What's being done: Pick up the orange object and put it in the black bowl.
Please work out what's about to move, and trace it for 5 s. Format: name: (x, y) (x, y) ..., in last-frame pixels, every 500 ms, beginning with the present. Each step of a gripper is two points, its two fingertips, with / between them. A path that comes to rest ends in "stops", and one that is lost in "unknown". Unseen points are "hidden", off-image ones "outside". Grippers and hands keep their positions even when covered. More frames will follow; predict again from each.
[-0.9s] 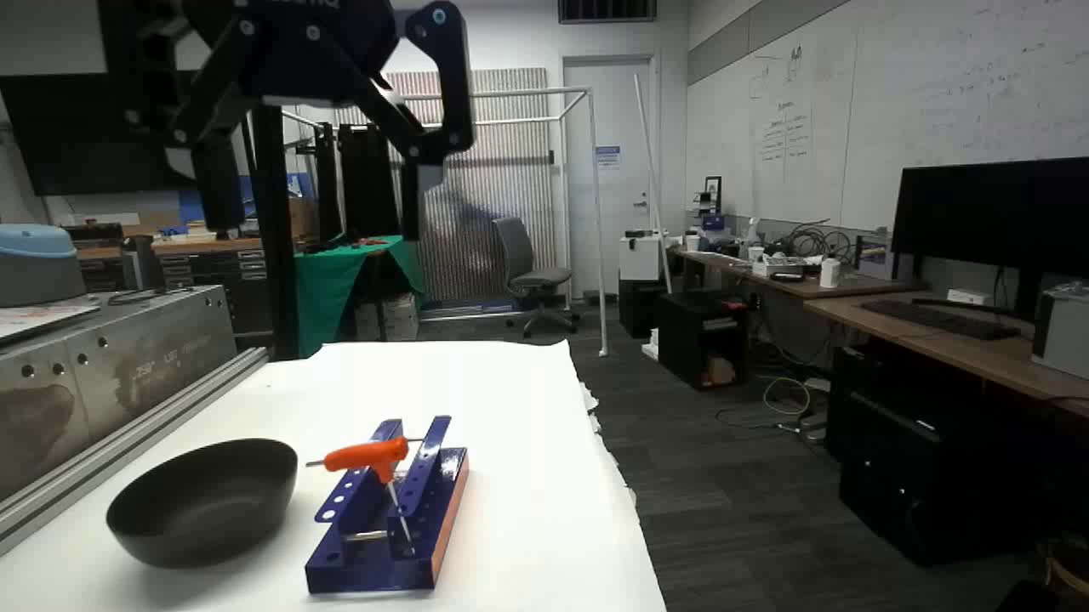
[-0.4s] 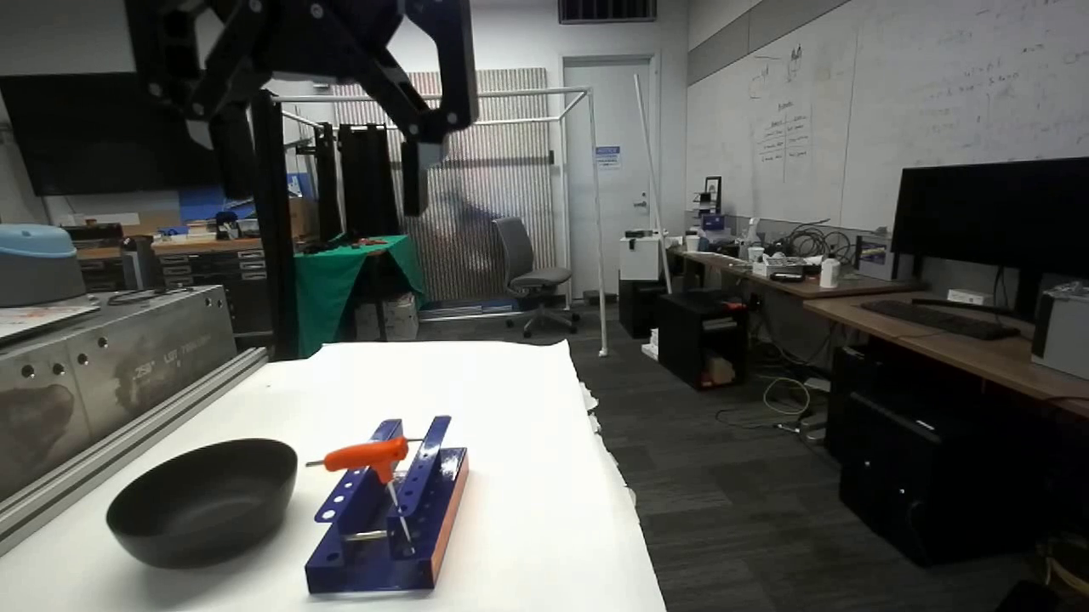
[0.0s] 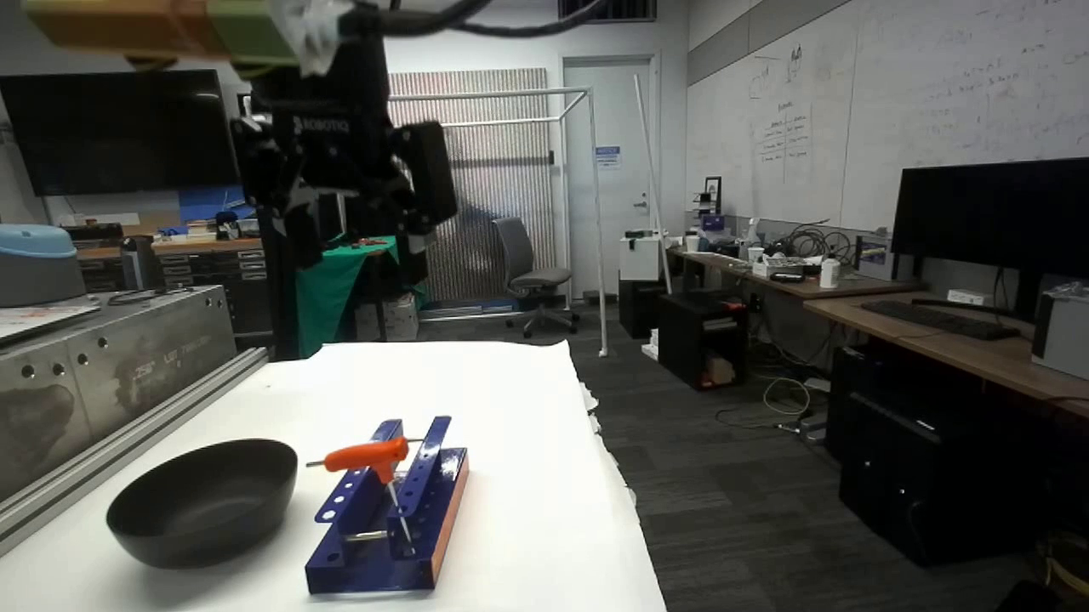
orange T-handle hex key: (373, 466) (373, 466) (373, 466) (371, 470) (369, 474) (371, 475) (378, 471) (354, 398) (275, 350) (206, 408) (202, 457)
gripper: (414, 280)/(314, 265) (422, 391)/(355, 381) (419, 466)/(362, 449) (407, 458)/(357, 433) (408, 484)/(360, 458) (400, 495)/(360, 472) (393, 485)/(380, 479) (389, 416)/(375, 413) (287, 321)/(268, 316) (222, 421)/(201, 412) (218, 466)/(196, 458)

